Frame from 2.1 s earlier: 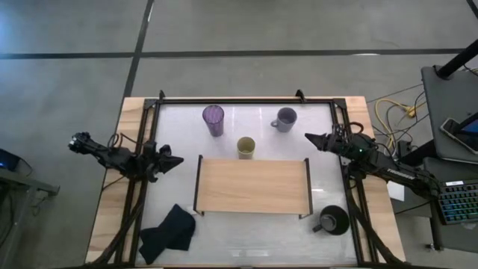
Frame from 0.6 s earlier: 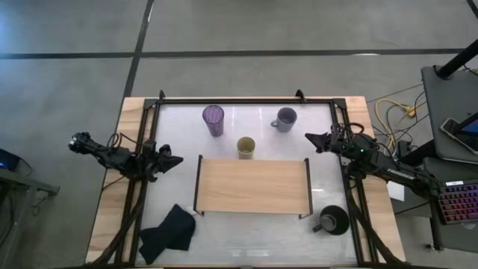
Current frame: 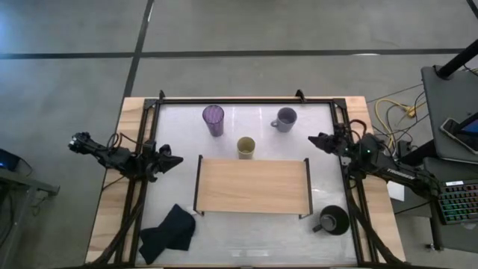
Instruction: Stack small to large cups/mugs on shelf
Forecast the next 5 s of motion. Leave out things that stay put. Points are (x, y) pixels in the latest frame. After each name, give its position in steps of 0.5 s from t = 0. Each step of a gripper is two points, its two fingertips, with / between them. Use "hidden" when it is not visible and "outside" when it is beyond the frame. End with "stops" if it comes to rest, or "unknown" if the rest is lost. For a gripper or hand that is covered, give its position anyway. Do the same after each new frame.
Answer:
robot's right gripper: (308, 137)/(308, 137) (342, 123)/(342, 123) (329, 138)/(329, 138) (347, 155)/(347, 155) (322, 160)/(322, 160) (320, 182)/(320, 182) (343, 199)/(343, 199) (345, 202)/(345, 202) (343, 205)/(343, 204) (339, 206)/(345, 201) (337, 210)/(341, 205)

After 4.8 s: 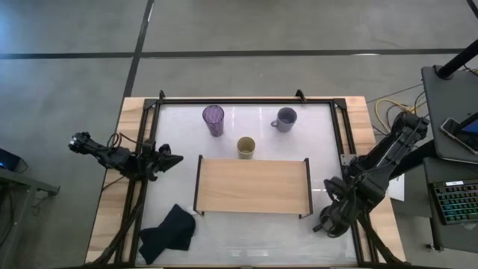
large black mug: (332, 220) (332, 220) (332, 220) (332, 220) (334, 220) (336, 221) (339, 220) (314, 218) (298, 200) (293, 192) (293, 188)
robot's right gripper: (338, 208)/(343, 203) (337, 211)/(340, 207) (339, 212)/(342, 208) (339, 211)/(341, 208) (339, 210)/(340, 209) (344, 208)/(345, 207) (348, 207)/(348, 206) (319, 201)/(319, 200) (300, 169)/(300, 169) (283, 169)/(283, 169) (290, 170)/(290, 170)

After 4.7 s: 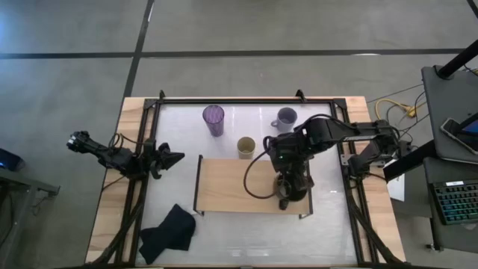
robot's left gripper: (185, 156)/(185, 156) (184, 154)/(184, 154) (181, 149)/(181, 149) (216, 166)/(216, 166) (245, 179)/(245, 179) (275, 200)/(275, 200) (286, 204)/(286, 204) (288, 205)/(288, 205) (288, 205)/(288, 205) (286, 208)/(286, 208) (283, 204)/(283, 204)
robot's right gripper: (286, 170)/(286, 170) (291, 171)/(291, 171) (292, 171)/(292, 170) (292, 169)/(292, 169) (292, 170)/(292, 169) (293, 169)/(293, 169) (293, 170)/(293, 168) (291, 169)/(291, 167) (291, 167)/(291, 165) (293, 163)/(292, 161) (296, 162)/(295, 160)

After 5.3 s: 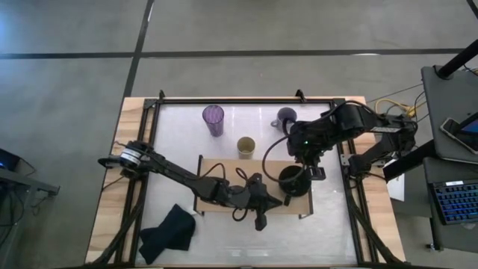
robot's left gripper: (282, 203)/(282, 203) (283, 201)/(283, 201) (285, 201)/(285, 201) (285, 200)/(285, 200) (286, 202)/(286, 202) (284, 200)/(284, 200) (274, 188)/(274, 188) (272, 178)/(272, 178) stops
robot's right gripper: (296, 162)/(296, 160) (296, 163)/(296, 161) (296, 162)/(296, 161) (297, 165)/(297, 163) (300, 175)/(300, 173) (304, 184)/(304, 182) (304, 182)/(304, 180) (309, 165)/(309, 164) (325, 173)/(326, 172) (313, 178)/(313, 177) (311, 178)/(312, 177)

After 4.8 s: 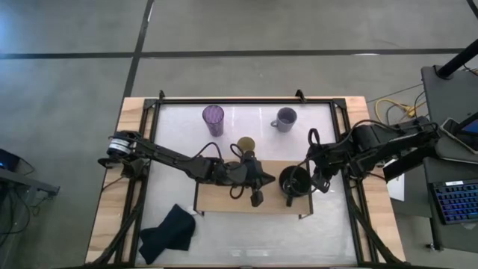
robot's left gripper: (275, 178)/(275, 178) (276, 178)/(276, 178) (276, 178)/(276, 178) (276, 179)/(276, 179) (276, 184)/(276, 184) (274, 183)/(274, 183) (275, 178)/(275, 178) (276, 179)/(276, 179) (274, 180)/(274, 180) (265, 163)/(265, 163) (246, 136)/(246, 136)
robot's right gripper: (312, 179)/(312, 178) (310, 176)/(311, 175) (306, 176)/(307, 175) (305, 172)/(306, 170) (304, 167)/(304, 166) (314, 170)/(315, 168) (312, 180)/(312, 179) (307, 179)/(308, 178) (307, 175)/(307, 174) (307, 155)/(307, 154) (291, 128)/(292, 127)

